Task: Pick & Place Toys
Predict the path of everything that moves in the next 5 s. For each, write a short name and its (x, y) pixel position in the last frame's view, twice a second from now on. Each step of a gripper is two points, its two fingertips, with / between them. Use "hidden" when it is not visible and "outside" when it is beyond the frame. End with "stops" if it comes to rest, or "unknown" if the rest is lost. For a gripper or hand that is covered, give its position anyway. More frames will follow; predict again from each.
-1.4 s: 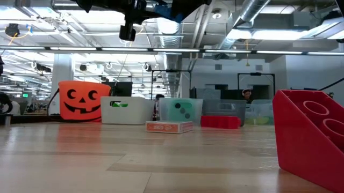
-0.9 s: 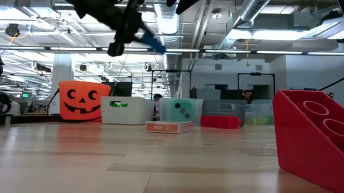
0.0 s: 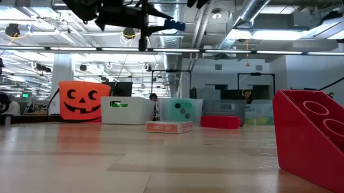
blue toy block: (174, 25) (178, 15) (182, 5) hidden hidden hidden hidden hidden hidden (204, 1) hidden
robot's left gripper: (172, 26)/(173, 20) (179, 9)/(178, 2) outside outside outside outside outside outside (177, 12)/outside (173, 10)/outside (173, 8)/outside
robot's right gripper: (189, 8)/(197, 9) outside outside outside outside/(199, 1) outside/(197, 0) outside/(192, 3) (190, 4)/(192, 8) (207, 7)/(209, 10) (232, 24)/(235, 24) (264, 56)/(270, 58)

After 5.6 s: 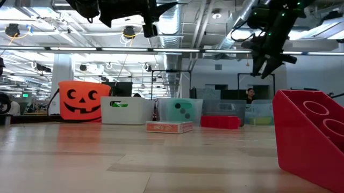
blue toy block: (258, 112) (255, 114) (252, 117) stops
robot's left gripper: (177, 1)/outside outside (179, 27)/(176, 13) (179, 31)/(178, 16) stops
robot's right gripper: (253, 76)/(261, 78) (240, 39)/(247, 49) (236, 40)/(245, 52) (231, 96)/(246, 102) (222, 102)/(243, 107) (221, 105)/(240, 108) (216, 102)/(234, 108) (222, 123)/(241, 126) (224, 124)/(240, 127) (227, 117)/(235, 119) (197, 82)/(199, 85)

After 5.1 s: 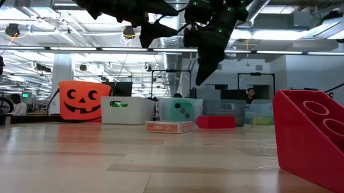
red rectangular toy block: (216, 122) (216, 122) (213, 121) (214, 121) (216, 121) (219, 122) (221, 118) (218, 94) (223, 59) (239, 84) (255, 109)
robot's right gripper: (196, 82)/(197, 84) (214, 110)/(207, 108) (218, 122)/(209, 118) (220, 123)/(211, 115) (216, 121)/(211, 114) (222, 127)/(217, 122) (222, 129)/(221, 126) (210, 97)/(212, 98) (218, 63)/(226, 63) (247, 70)/(257, 68) (258, 86)/(271, 82)

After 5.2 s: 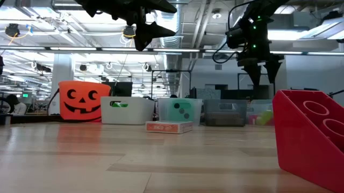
red rectangular toy block: (262, 120) (262, 120) (263, 120) (263, 120) (264, 120) (264, 120) (264, 120) (263, 117) (257, 104) (245, 75) (220, 42)
robot's left gripper: (174, 33)/(176, 12) (175, 33)/(176, 12) (175, 33)/(176, 12) (174, 34)/(176, 11) (178, 32)/(182, 11) (178, 31)/(183, 9) (179, 30)/(183, 9) (178, 30)/(184, 8) (178, 30)/(184, 8) (180, 22)/(184, 1) outside
robot's right gripper: (257, 86)/(271, 82) (241, 82)/(250, 80) (252, 89)/(259, 88) (268, 106)/(270, 104) (257, 110)/(259, 106) (259, 120)/(260, 117) (258, 120)/(259, 118) (258, 126)/(260, 124) (251, 111)/(254, 110) (235, 81)/(240, 82) (203, 32)/(210, 36)

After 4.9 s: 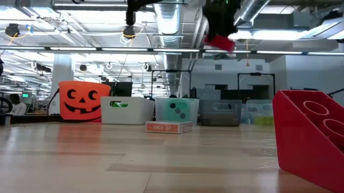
robot's right gripper: (209, 45)/(216, 49) outside outside outside outside outside outside outside outside outside outside

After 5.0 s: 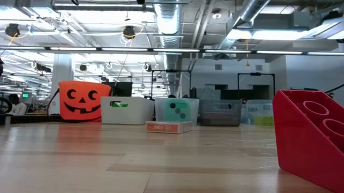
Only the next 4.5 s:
red rectangular toy block: hidden hidden (139, 14) (137, 66) (124, 105) stops
robot's left gripper: outside outside (132, 28)/(138, 14) (129, 70)/(140, 60) (126, 73)/(140, 62) (157, 36)/(160, 9) outside outside outside outside
robot's right gripper: outside outside outside outside outside outside/(226, 1) outside/(238, 2) outside outside outside

